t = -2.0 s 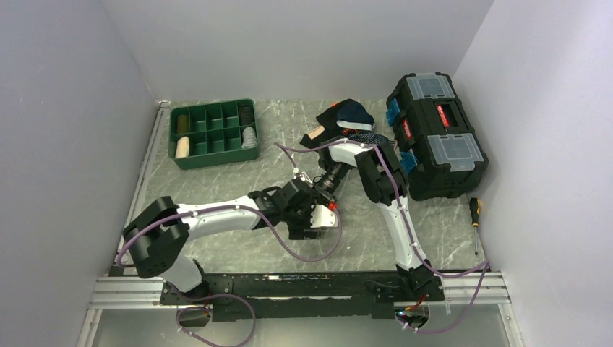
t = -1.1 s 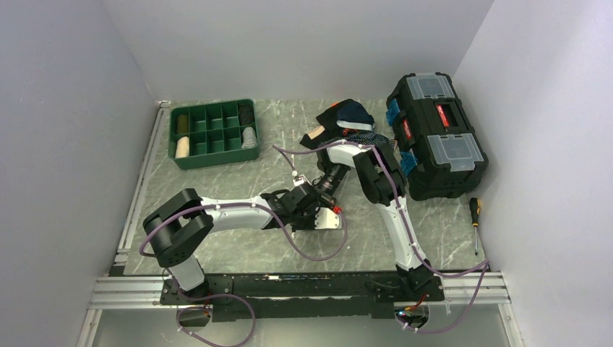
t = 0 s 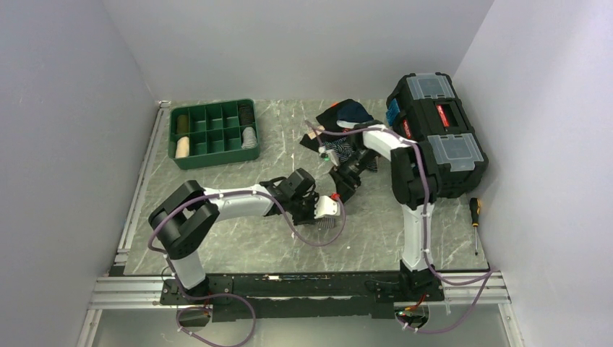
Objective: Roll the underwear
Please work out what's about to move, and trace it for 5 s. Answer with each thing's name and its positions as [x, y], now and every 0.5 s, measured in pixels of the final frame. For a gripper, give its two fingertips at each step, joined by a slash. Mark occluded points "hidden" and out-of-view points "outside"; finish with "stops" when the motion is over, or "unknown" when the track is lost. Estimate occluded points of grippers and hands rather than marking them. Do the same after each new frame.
grey striped underwear: [325, 219] [320, 213] [316, 210] [313, 210] [309, 211] [306, 213] [306, 218] [307, 220] [312, 224] [312, 227] [315, 228]
robot's left gripper: [314, 219]/[314, 223] [313, 214]/[314, 216] [310, 212]/[310, 212] [309, 213]/[310, 213] [309, 213]/[309, 213] [305, 214]/[306, 213] [287, 207]/[292, 207] [261, 200]/[270, 206] [280, 200]/[285, 224] [303, 210]/[304, 236] [305, 212]/[306, 238]
robot's right gripper: [339, 206]/[341, 202] [347, 191]/[352, 183] [332, 207]/[336, 194] [321, 215]/[322, 198] [316, 218]/[316, 205] [315, 218]/[314, 212] [315, 227]/[315, 221] [317, 231]/[317, 227] stops

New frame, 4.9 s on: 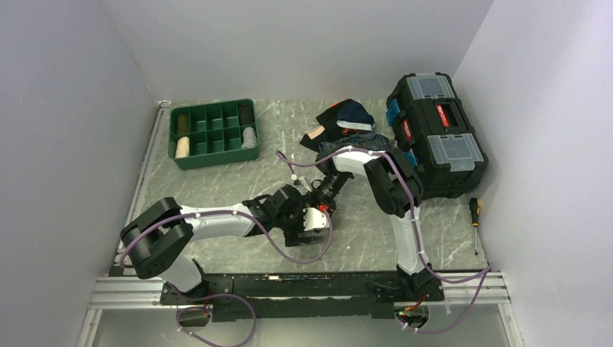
grey striped underwear: [314, 228] [319, 230] [326, 227] [329, 224] [317, 208] [277, 165] [225, 122] [202, 130] [199, 126] [201, 135] [203, 150]
robot's left gripper: [305, 211]/[306, 238] [309, 213]/[311, 238] [315, 222]/[316, 232] [316, 222]/[316, 229] [304, 214]/[304, 222] [264, 173]/[268, 179] [214, 133]/[220, 135] [195, 142]/[201, 141] [193, 132]/[199, 131] [197, 149]/[203, 147] [197, 163]/[203, 162]
robot's right gripper: [316, 232]/[317, 230] [319, 232]/[320, 230] [324, 234]/[326, 232] [326, 233]/[327, 231] [331, 219]/[334, 211] [329, 191]/[332, 180] [312, 158]/[318, 146] [297, 165]/[303, 153] [300, 174]/[306, 163] [302, 177]/[308, 167] [303, 182]/[310, 171]

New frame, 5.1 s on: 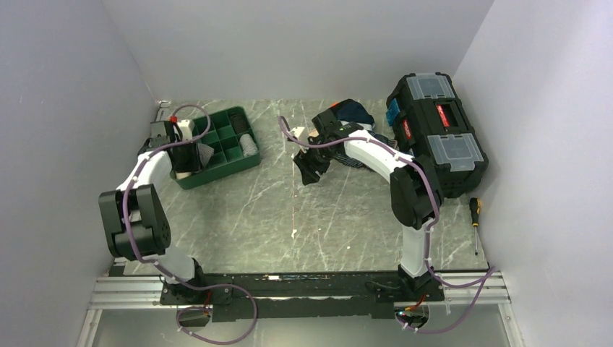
grey striped underwear: [203, 154] [199, 159] [195, 161] [198, 161] [201, 161] [204, 163] [212, 166] [206, 164] stops
green compartment tray: [215, 147] [209, 152] [205, 153] [208, 153] [210, 153] [213, 155] [222, 161] stops
robot's left gripper: [195, 168]/[202, 168] [187, 174]/[194, 174] [186, 176]/[192, 175] [194, 176]/[200, 175] [194, 175]/[200, 175] [196, 176]/[202, 177] [205, 179]/[211, 180] [199, 176]/[205, 176] [186, 174]/[193, 174] [189, 174]/[197, 175] [188, 177]/[195, 179]
robot's right gripper: [304, 183]/[310, 172] [304, 185]/[311, 174] [282, 160]/[289, 149] [260, 155]/[267, 148] [251, 150]/[257, 146] [254, 155]/[255, 154] [264, 176]/[266, 176] [258, 182]/[266, 177] [265, 168]/[275, 162] [271, 170]/[280, 165] [272, 167]/[281, 161]

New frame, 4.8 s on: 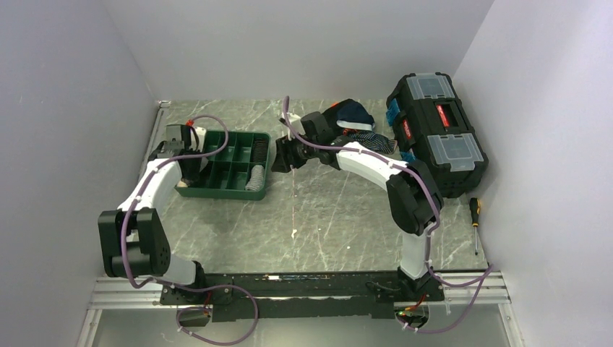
grey striped underwear: [202, 164] hidden hidden [211, 169] [210, 170] stops
robot's left gripper: [185, 174]/[193, 176] [190, 176]/[198, 179] [193, 176]/[200, 179] [199, 174]/[206, 176] [202, 173]/[209, 175] [204, 172]/[211, 174] [211, 175]/[217, 177] [209, 185]/[216, 187] [210, 185]/[217, 186] [206, 181]/[219, 183] [203, 176]/[218, 179]
robot's right gripper: [272, 169]/[281, 163] [272, 166]/[282, 161] [274, 164]/[284, 159] [274, 170]/[283, 166] [269, 176]/[275, 173] stops

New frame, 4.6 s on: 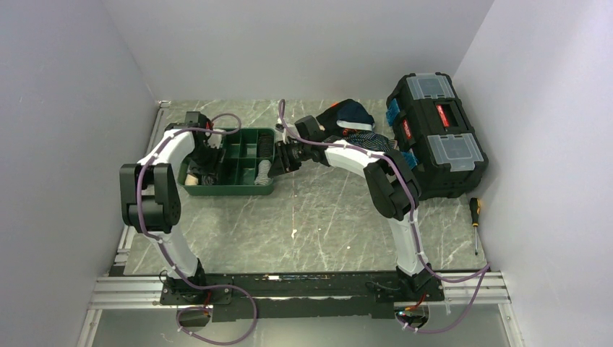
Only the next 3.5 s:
robot's left gripper: [205, 180]/[219, 182] [203, 176]/[218, 179] [207, 175]/[220, 177] [209, 182]/[222, 184] [209, 176]/[223, 177] [196, 154]/[216, 157] [177, 144]/[205, 149] [173, 142]/[203, 148]
robot's right gripper: [268, 176]/[272, 175] [268, 176]/[271, 175] [267, 175]/[271, 174] [267, 175]/[271, 173] [268, 174]/[274, 171] [285, 144]/[295, 139] [328, 136]/[349, 123] [363, 155]/[389, 144]

